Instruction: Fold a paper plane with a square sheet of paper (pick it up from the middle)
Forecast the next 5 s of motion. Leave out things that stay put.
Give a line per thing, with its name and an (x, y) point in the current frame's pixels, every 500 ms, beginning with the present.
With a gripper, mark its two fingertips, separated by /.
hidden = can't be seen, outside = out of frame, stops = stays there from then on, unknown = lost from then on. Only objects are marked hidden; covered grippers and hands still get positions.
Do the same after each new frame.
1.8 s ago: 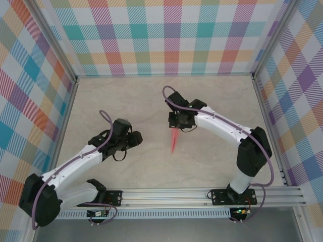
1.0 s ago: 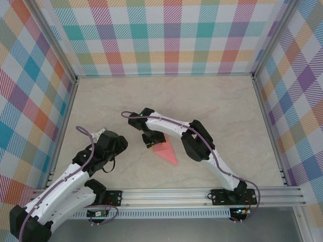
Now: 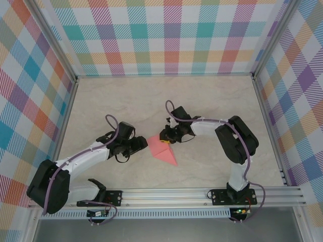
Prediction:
robot's left gripper: (135, 150)/(145, 145) (143, 147)/(153, 142) (146, 148)/(155, 142) (145, 148)/(155, 142) (146, 147)/(156, 142) (149, 149)/(157, 142) (151, 152)/(158, 146) (152, 153)/(159, 147) (152, 154)/(159, 148) (152, 154)/(159, 149) (154, 155)/(161, 151)
robot's right gripper: (160, 140)/(162, 141) (167, 141)/(168, 142) (169, 138)/(171, 139) (163, 149)/(165, 149) (167, 149)/(169, 150) stops

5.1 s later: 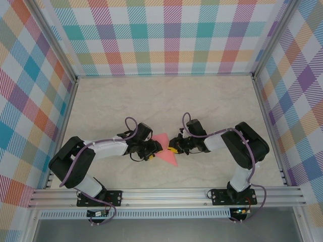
pink folded paper: (163, 148) (163, 148) (163, 148) (163, 148) (163, 148) (163, 148) (163, 147) (163, 144) (161, 140) stops
robot's left gripper: (155, 155)/(161, 151) (154, 156)/(161, 151) (156, 151)/(163, 146) (151, 154)/(158, 148) (150, 154)/(158, 149) (150, 154)/(158, 148) (150, 152)/(157, 147) (149, 143)/(156, 136) (148, 140)/(153, 132) (152, 135)/(154, 132) (152, 133)/(152, 133)
robot's right gripper: (167, 148)/(168, 149) (167, 148)/(168, 149) (167, 148)/(168, 149) (168, 148)/(169, 149) (171, 142)/(175, 144) (167, 142)/(172, 145) (163, 143)/(165, 144) (166, 139)/(167, 139) (165, 135)/(165, 136) (164, 135)/(165, 135) (164, 136)/(166, 138)

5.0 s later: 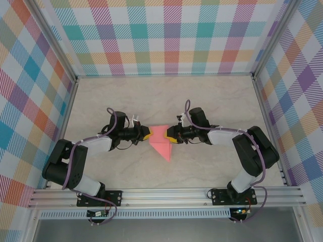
pink folded paper: (160, 141) (163, 145) (165, 150) (165, 150) (165, 149) (166, 148) (167, 146) stops
robot's left gripper: (152, 133)/(152, 133) (153, 139)/(153, 139) (155, 144)/(155, 144) (155, 143)/(155, 143) (155, 143)/(155, 143) (151, 145)/(160, 138) (155, 144)/(163, 137) (160, 141)/(162, 140) stops
robot's right gripper: (164, 136)/(166, 138) (171, 137)/(178, 141) (163, 153)/(171, 150) (160, 165)/(166, 157) (165, 159)/(168, 155) (168, 156)/(170, 155) (171, 155)/(173, 154) (171, 155)/(173, 153) (172, 156)/(176, 153) (173, 157)/(177, 154) (174, 154)/(174, 153)

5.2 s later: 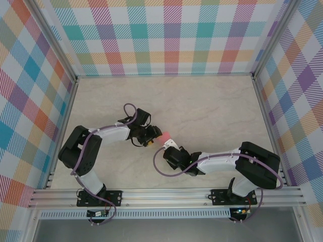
robot's left gripper: (153, 141)/(160, 136) (139, 138)/(151, 128) (138, 141)/(151, 132) (139, 144)/(150, 135) (142, 142)/(152, 134) (157, 142)/(160, 140) (163, 144)/(166, 143) (164, 146)/(167, 144) stops

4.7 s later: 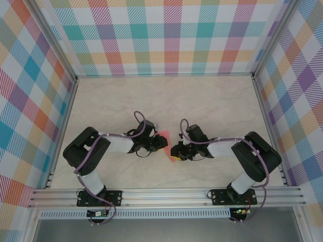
robot's right gripper: (169, 155)/(171, 156) (170, 156)/(171, 156) (166, 160)/(167, 160) (166, 161)/(167, 161) (168, 161)/(168, 162) (168, 163)/(171, 164) (170, 164)/(171, 164) (169, 158)/(170, 158) (164, 157)/(165, 158) (167, 161)/(169, 161) (172, 165)/(173, 166)

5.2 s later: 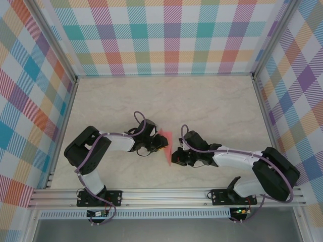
robot's left gripper: (165, 147)/(168, 145) (165, 147)/(168, 145) (165, 147)/(168, 145) (165, 147)/(168, 145) (165, 147)/(168, 145) (165, 147)/(168, 145) (165, 147)/(168, 145) (165, 146)/(168, 144) (164, 147)/(168, 144) (163, 140)/(169, 137) (165, 144)/(171, 141)
robot's right gripper: (171, 161)/(171, 161) (163, 160)/(163, 160) (165, 162)/(165, 162) (168, 166)/(168, 167) (162, 154)/(162, 154) (166, 156)/(167, 157) (171, 159)/(172, 159) (165, 152)/(166, 153) (168, 155)/(168, 155) (170, 156)/(171, 156) (170, 156)/(171, 157)

